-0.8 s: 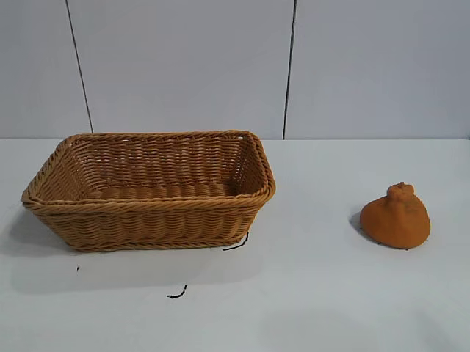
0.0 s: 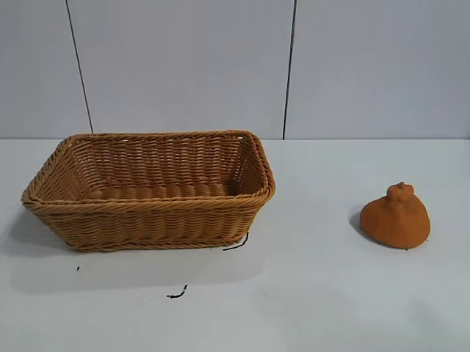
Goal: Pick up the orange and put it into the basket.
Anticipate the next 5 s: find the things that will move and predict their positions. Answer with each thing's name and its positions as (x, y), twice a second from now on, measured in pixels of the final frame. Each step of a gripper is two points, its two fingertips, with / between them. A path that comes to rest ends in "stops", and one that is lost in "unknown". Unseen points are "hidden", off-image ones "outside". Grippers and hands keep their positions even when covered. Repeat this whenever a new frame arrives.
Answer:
orange with knobby top: (395, 219) (395, 219) (395, 219) (395, 219) (395, 214) (401, 125) (370, 51) (251, 34) (176, 112) (170, 170) (173, 185)
black robot gripper: outside outside (407, 123)/(469, 126) (382, 193)/(448, 198) (384, 215)/(426, 209) (392, 127)/(425, 113) (363, 52)/(394, 36) (244, 32)/(275, 16) (171, 111)/(194, 96) (147, 164)/(187, 153) (144, 115)/(204, 107)

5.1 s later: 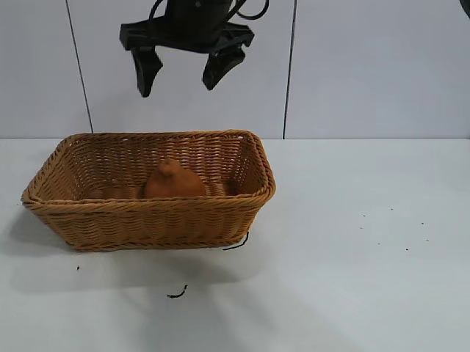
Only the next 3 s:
black robot gripper: (145, 96)/(209, 89) (258, 80)/(319, 78) (344, 70)/(402, 72) (359, 96)/(421, 98) (449, 167)/(469, 170) outside outside

